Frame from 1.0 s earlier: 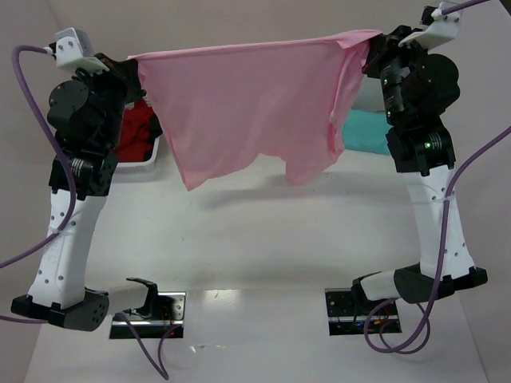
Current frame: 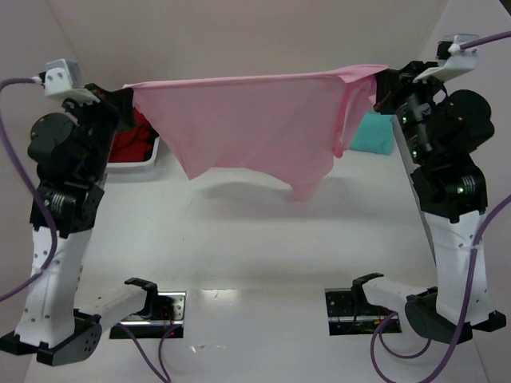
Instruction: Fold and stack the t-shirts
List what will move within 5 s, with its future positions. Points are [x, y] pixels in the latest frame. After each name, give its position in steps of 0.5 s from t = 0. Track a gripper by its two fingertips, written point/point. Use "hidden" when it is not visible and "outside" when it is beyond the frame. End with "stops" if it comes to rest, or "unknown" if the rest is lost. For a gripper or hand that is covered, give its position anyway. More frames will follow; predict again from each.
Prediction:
pink t-shirt: [254, 126] [253, 151] [268, 188] [267, 143] [261, 141] [259, 193] [268, 215] [265, 213] [265, 197] [264, 201] [264, 201]
robot's left gripper: [128, 87]/[128, 87] [147, 90]/[147, 90] [179, 140]/[179, 140] [174, 107]/[174, 107] [122, 114]/[122, 114] [152, 125]/[152, 125] [176, 161]/[176, 161] [185, 155]/[185, 155] [183, 142]/[183, 142] stops
robot's right gripper: [381, 67]/[381, 67] [365, 66]/[365, 66] [328, 120]/[328, 120] [338, 90]/[338, 90] [389, 95]/[389, 95] [367, 103]/[367, 103] [333, 152]/[333, 152] [321, 149]/[321, 149] [321, 129]/[321, 129] [312, 132]/[323, 132] [311, 140]/[324, 141]

